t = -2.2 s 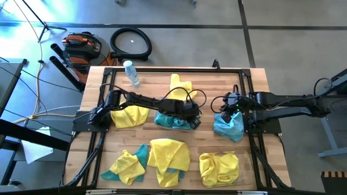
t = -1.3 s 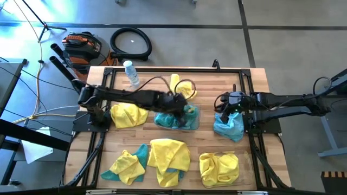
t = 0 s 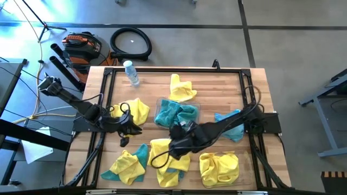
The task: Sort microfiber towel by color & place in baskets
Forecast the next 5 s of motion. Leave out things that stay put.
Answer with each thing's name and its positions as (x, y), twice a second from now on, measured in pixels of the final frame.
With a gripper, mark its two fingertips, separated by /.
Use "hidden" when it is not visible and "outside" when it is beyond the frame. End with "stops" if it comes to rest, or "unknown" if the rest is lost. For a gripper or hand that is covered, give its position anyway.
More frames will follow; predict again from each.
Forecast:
yellow microfiber towel: (169, 154) (169, 154) (169, 155) (169, 155) (175, 156) (188, 160) (204, 169) (224, 185) (245, 177) (245, 160) (233, 166)
robot's right gripper: (176, 138)/(176, 138) (174, 151)/(176, 149) (165, 158)/(168, 150) (166, 154)/(168, 151) (168, 150)/(168, 150) (184, 151)/(184, 151) (226, 178)/(226, 178) (253, 192)/(253, 192) (260, 162)/(260, 162) (251, 138)/(251, 138) (239, 156)/(239, 156)

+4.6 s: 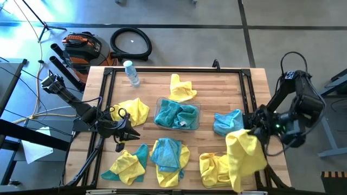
yellow microfiber towel: (244, 156) (230, 168) (233, 171) (236, 173) (233, 172) stops
robot's left gripper: (140, 136)/(140, 138) (140, 136)/(140, 138) (140, 136)/(140, 138) (140, 136)/(140, 138) (140, 136)/(140, 138) (140, 136)/(140, 138) (140, 136)/(140, 138) (140, 136)/(140, 138) (140, 136)/(140, 138) (141, 135)/(140, 137) (144, 128)/(144, 130)
robot's right gripper: (249, 133)/(249, 133) (232, 164)/(232, 164) (237, 171)/(237, 171) (246, 169)/(246, 169) (239, 171)/(239, 171) (235, 173)/(235, 173) (234, 173)/(234, 173) (235, 176)/(236, 172) (236, 174)/(239, 167) (214, 162)/(219, 160) (205, 142)/(210, 140)

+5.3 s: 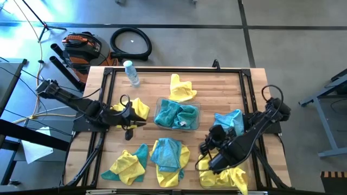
light blue microfiber towel: (166, 154) (166, 154) (166, 154) (166, 154) (166, 154) (166, 154) (167, 154) (167, 155) (169, 141) (170, 127) (169, 112)
robot's left gripper: (146, 121)/(146, 124) (151, 117)/(151, 118) (152, 114)/(153, 115) (152, 113)/(153, 114) (155, 115)/(159, 118) (160, 130)/(163, 132) (165, 146)/(168, 148) (168, 150)/(171, 151) (171, 151)/(171, 151) (171, 130)/(171, 130) (166, 92)/(166, 92)
robot's right gripper: (206, 135)/(211, 133) (218, 124)/(221, 122) (225, 114)/(227, 112) stops

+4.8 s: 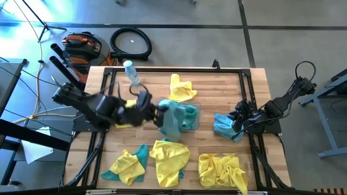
light blue microfiber towel: (171, 119) (166, 101) (169, 113) stops
robot's left gripper: (168, 107)/(168, 107) (165, 85)/(165, 85) (173, 113)/(173, 113) (170, 102)/(170, 102) (170, 114)/(170, 114) (170, 115)/(170, 115) (172, 112)/(172, 115) (167, 105)/(168, 108) (160, 113)/(161, 117) (154, 120)/(155, 123) (143, 115)/(145, 118)
robot's right gripper: (228, 117)/(229, 114) (227, 115)/(229, 113) (227, 114)/(229, 112) (227, 112)/(230, 111) (227, 112)/(230, 111) (228, 112)/(230, 111) (228, 112)/(230, 111) (228, 112)/(230, 111) (226, 113)/(228, 112) (221, 119)/(222, 117) (224, 122)/(225, 120)

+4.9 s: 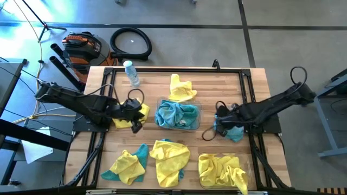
blue microfiber towel: (229, 125) (229, 125) (230, 126) (230, 124) (223, 115) (204, 106) (186, 110) (184, 113) stops
robot's left gripper: (145, 116)/(146, 119) (142, 115)/(143, 117) (141, 113)/(142, 116) (141, 107)/(142, 110) stops
robot's right gripper: (221, 121)/(222, 120) (226, 125)/(231, 120) (224, 131)/(230, 128) (224, 127)/(226, 126) (223, 119)/(224, 119) (203, 104)/(203, 104) (191, 117)/(191, 117) (191, 121)/(191, 120) (188, 124)/(189, 121) (186, 122)/(188, 116) (202, 114)/(206, 109)

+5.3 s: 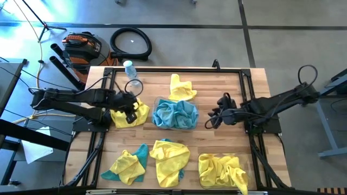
yellow microfiber towel: (130, 113) (130, 114) (130, 115) (142, 114) (156, 112) (187, 118) (203, 121) (206, 119) (205, 117) (207, 117) (208, 117)
robot's left gripper: (135, 107)/(137, 110) (131, 108)/(134, 113) (133, 114)/(135, 118) (136, 115)/(136, 115) (149, 109)/(149, 109) (183, 115)/(183, 115) (207, 117)/(207, 117) (206, 115)/(206, 115) (209, 114)/(209, 114) (209, 115)/(209, 116) (207, 111)/(209, 114)
robot's right gripper: (208, 114)/(212, 110) (208, 115)/(211, 112) (207, 116)/(211, 112) (212, 121)/(215, 117) (223, 120)/(226, 114) (217, 122)/(218, 115) (210, 119)/(211, 111) (205, 118)/(206, 111) (202, 118)/(203, 111) (204, 117)/(204, 115) (209, 117)/(209, 116)

